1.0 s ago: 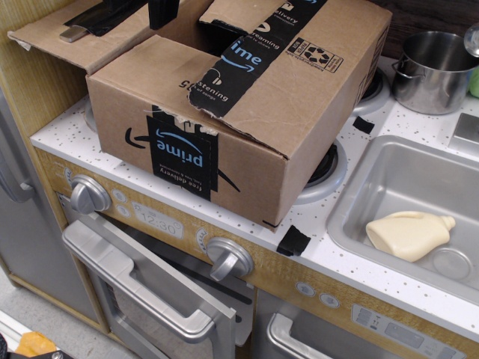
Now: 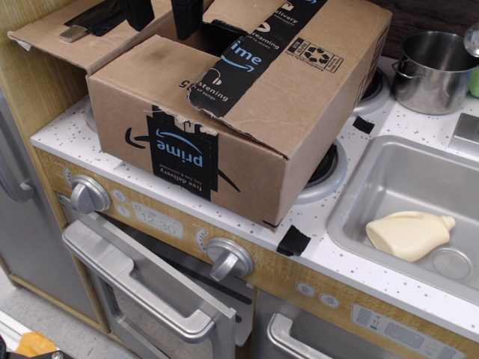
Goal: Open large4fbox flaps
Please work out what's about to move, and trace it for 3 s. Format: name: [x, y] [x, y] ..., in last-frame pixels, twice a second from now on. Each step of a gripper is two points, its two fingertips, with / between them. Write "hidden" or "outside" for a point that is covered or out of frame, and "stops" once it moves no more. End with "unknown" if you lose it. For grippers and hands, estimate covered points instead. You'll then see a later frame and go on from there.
cardboard box flap: [295, 60] [295, 60] [295, 60] [303, 58] [343, 56] [362, 80] [399, 91]
black robot gripper: [140, 30]/[184, 39] [171, 35]/[217, 29] [217, 56]/[260, 38] [234, 66]/[280, 53] outside [372, 53]/[416, 16] [377, 109]/[444, 79]

